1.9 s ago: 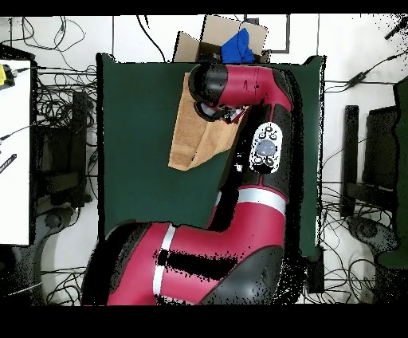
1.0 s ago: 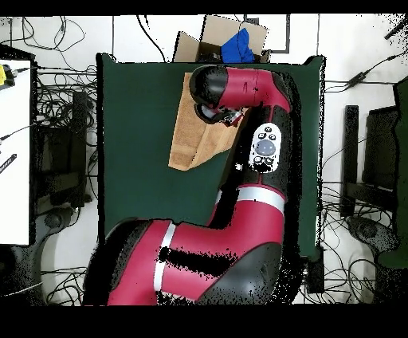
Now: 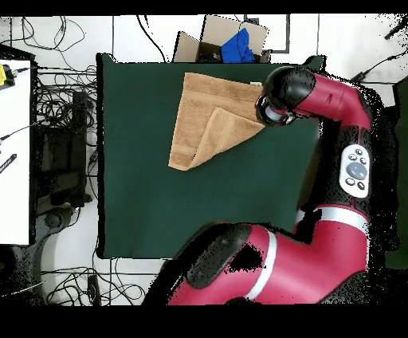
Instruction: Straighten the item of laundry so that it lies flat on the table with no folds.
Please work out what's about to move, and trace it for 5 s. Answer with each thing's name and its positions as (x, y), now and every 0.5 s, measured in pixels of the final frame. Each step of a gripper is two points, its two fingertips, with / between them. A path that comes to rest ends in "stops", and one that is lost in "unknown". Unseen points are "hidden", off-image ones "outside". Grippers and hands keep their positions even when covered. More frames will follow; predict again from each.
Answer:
gripper: (269, 112)/(280, 119) (267, 109)/(279, 116) (257, 103)/(268, 110) (261, 106)/(272, 113) (263, 106)/(273, 113) (250, 103)/(259, 110) (237, 104)/(247, 111) (229, 101)/(240, 106) (234, 87)/(246, 92) (243, 83)/(255, 89) (246, 87)/(257, 93)

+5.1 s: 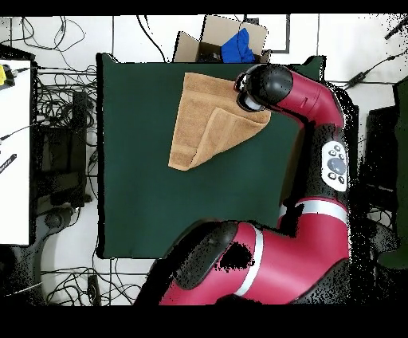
tan towel: (215, 115) (215, 115) (215, 115) (215, 115) (215, 116) (214, 117) (212, 124) (209, 143) (210, 150) stops
gripper: (247, 89)/(258, 94) (250, 99)/(260, 104) (249, 108)/(259, 114) (244, 115)/(254, 121) (239, 120)/(248, 127) (232, 127)/(242, 134) (221, 141)/(230, 149) (214, 190)/(223, 199) (271, 252)/(284, 263) (274, 240)/(286, 250) (239, 188)/(250, 196)

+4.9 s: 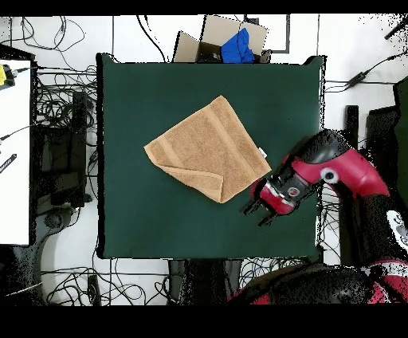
gripper: (244, 207)/(255, 215) (228, 175)/(239, 183) (220, 173)/(231, 183) (235, 137)/(246, 147) (244, 113)/(254, 123) (229, 106)/(240, 115) (216, 101)/(226, 110) (216, 102)/(226, 111) (219, 106)/(228, 116) (203, 114)/(213, 125) (182, 107)/(192, 117)

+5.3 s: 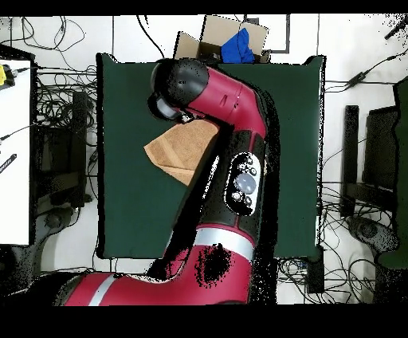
gripper: (171, 104)/(181, 115) (167, 106)/(176, 116) (169, 117)/(178, 126) (172, 120)/(180, 129) (167, 136)/(175, 146) (170, 132)/(177, 142) (177, 127)/(183, 137) (176, 129)/(180, 140) (176, 131)/(180, 142) (176, 132)/(179, 142) (181, 134)/(184, 145)

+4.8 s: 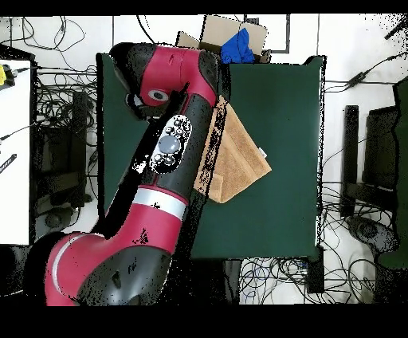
gripper: (177, 132)/(180, 143) (190, 136)/(193, 147) (204, 136)/(206, 147) (208, 141)/(208, 152) (211, 147)/(211, 157) (221, 152)/(221, 163) (227, 160)/(226, 171) (223, 164)/(222, 175) (221, 161)/(220, 172) (221, 163)/(220, 174) (218, 169)/(216, 180)

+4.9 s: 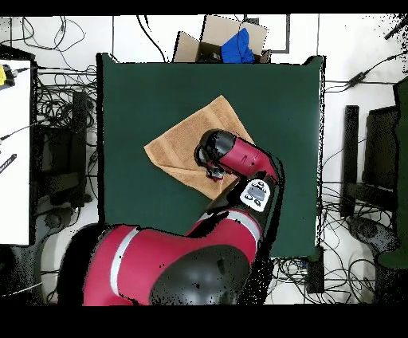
gripper: (220, 167)/(218, 178) (213, 172)/(211, 183) (208, 176)/(207, 187) (213, 189)/(213, 189) (207, 193)/(207, 193) (193, 202)/(193, 202) (186, 200)/(186, 200) (191, 184)/(191, 184) (204, 154)/(204, 154) (217, 122)/(217, 122) (219, 106)/(219, 106)

